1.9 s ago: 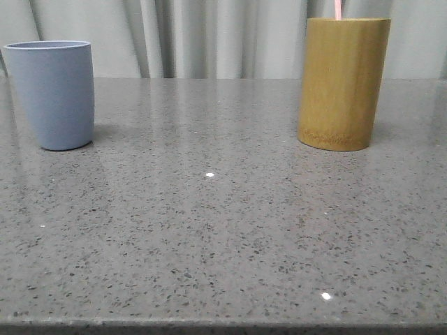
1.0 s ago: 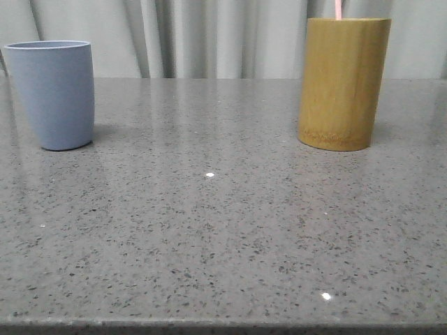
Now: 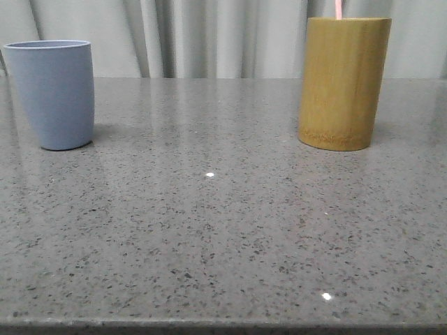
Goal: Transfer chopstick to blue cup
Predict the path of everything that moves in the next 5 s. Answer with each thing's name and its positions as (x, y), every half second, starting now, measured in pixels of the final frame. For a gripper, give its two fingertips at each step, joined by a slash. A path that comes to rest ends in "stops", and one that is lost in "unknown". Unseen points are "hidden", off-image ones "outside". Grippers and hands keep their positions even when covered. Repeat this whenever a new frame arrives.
blue cup: (53, 94) (53, 94) (53, 94) (53, 94) (55, 92) (61, 85) (66, 78) (115, 78) (210, 87) (225, 89) (230, 90)
black gripper: outside outside outside outside outside outside outside (72, 64)/(87, 53) (171, 73)/(188, 61) (180, 56)/(211, 46) outside

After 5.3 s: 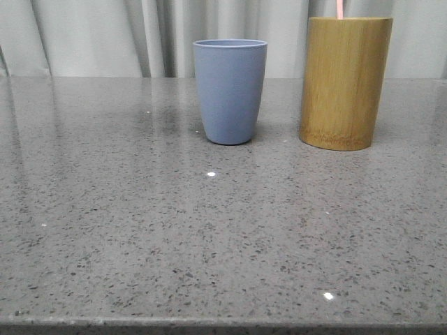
pink chopstick: (339, 38) (339, 38) (339, 38) (339, 38) (339, 38) (345, 24) (349, 8) hidden (235, 20) (231, 27) (224, 38)

